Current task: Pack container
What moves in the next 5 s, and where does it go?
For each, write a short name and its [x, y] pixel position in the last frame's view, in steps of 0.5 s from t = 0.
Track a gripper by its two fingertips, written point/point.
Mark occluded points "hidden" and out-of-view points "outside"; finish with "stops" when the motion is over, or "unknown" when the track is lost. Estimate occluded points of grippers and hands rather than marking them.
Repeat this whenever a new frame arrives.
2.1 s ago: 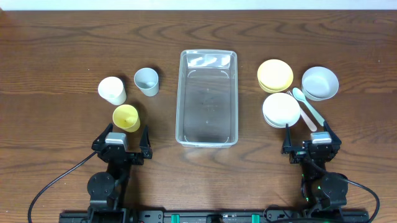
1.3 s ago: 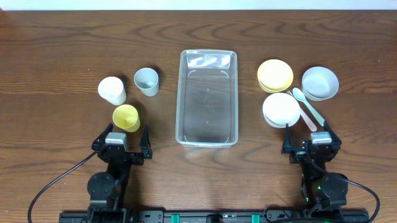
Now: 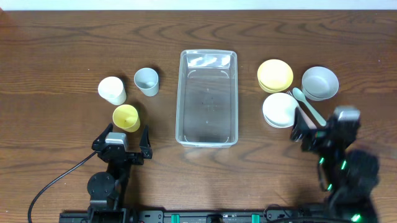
yellow bowl: [275, 76] [275, 76] [275, 76] [276, 76] [281, 77] [283, 77] [283, 77] [282, 77] [280, 76] [277, 74] [274, 74]
robot's right gripper: [296, 109]/[333, 108] [288, 70]/[322, 70] [279, 77]/[304, 80] [274, 72]/[294, 78] [274, 76]/[291, 83] [273, 71]/[291, 78] [287, 76]/[306, 87] [286, 84]/[301, 93] [287, 81]/[297, 87] [288, 82]/[294, 85] [291, 82]/[291, 82]

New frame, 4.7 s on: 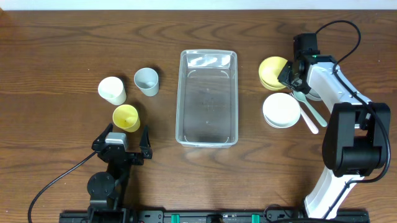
yellow bowl: [275, 73] [273, 75] [272, 68] [248, 53] [215, 59] [204, 71] [203, 79] stops
robot's right gripper: [291, 82]/[292, 83] [291, 82]/[291, 82] [289, 75]/[289, 75] [275, 50]/[275, 50] [221, 57]/[221, 57] [221, 71]/[221, 71] [220, 75]/[222, 75] [209, 73]/[215, 73] [275, 51]/[287, 56] [343, 91]/[351, 102] [329, 92]/[338, 103]

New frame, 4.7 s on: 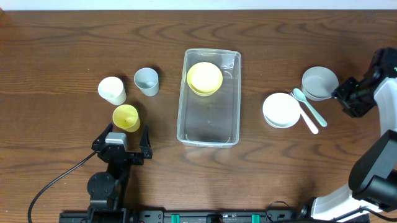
grey bowl: [320, 84] [317, 85] [311, 78] [307, 51] [228, 49] [205, 61] [205, 72] [205, 77] stops
mint green spoon: [309, 107] [309, 107] [309, 111] [311, 115] hidden hidden hidden hidden [311, 116] hidden hidden
robot's right gripper: [334, 97]/[343, 108] [320, 95]/[329, 104] [320, 102]/[320, 102] [327, 65]/[327, 65] [232, 47]/[232, 47] [222, 64]/[222, 64] [222, 73]/[222, 73] [212, 75]/[222, 75] [259, 66]/[274, 69] [283, 96]/[298, 102] [291, 121]/[301, 127]

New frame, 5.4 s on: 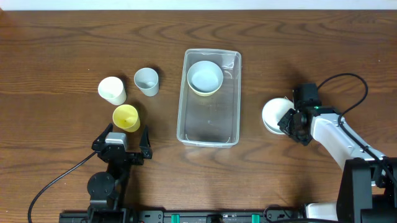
white bowl: [280, 116] [276, 97] [258, 68] [231, 56] [205, 59] [205, 69] [205, 76] stops
robot's right gripper: [288, 129]/[293, 132] [287, 123]/[287, 123] [282, 61]/[282, 61] [237, 63]/[237, 63] [218, 60]/[218, 60] [216, 62]/[224, 63] [216, 70]/[226, 70] [281, 75]/[298, 79] [301, 109]/[316, 117] [310, 116]/[323, 124] [312, 119]/[326, 128]

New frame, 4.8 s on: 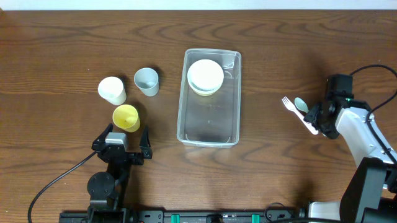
mint green spoon: [311, 116] [311, 116] [312, 115] [312, 112] [308, 110] [290, 103] [254, 84] [231, 77] [227, 88] stops
pale pink fork: [300, 115] [299, 116] [298, 116] [296, 117] [292, 119] stops
robot's right gripper: [313, 119]/[326, 129] [312, 114]/[326, 122] [307, 115]/[321, 122] [309, 109]/[314, 111] [307, 108]/[309, 109] [304, 89]/[306, 90] [261, 69]/[263, 70] [220, 73]/[223, 74] [223, 75]/[229, 77] [221, 63]/[235, 64] [293, 79]/[313, 87]

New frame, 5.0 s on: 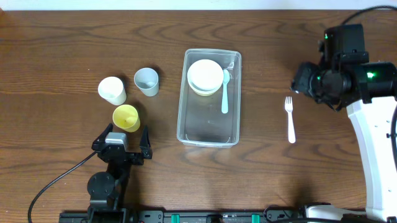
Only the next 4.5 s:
pale pink fork: [290, 120] [290, 120] [290, 120] [290, 120] [289, 120] [287, 115] [278, 97] [238, 83] [224, 98] [229, 107]
robot's right gripper: [293, 79]/[313, 87] [289, 103]/[307, 109] [283, 118]/[301, 120] [279, 121]/[296, 122] [287, 119]/[293, 120] [288, 118]/[291, 118] [280, 96]/[282, 96] [236, 63]/[239, 63] [228, 71]/[232, 71] [223, 71]/[233, 72]

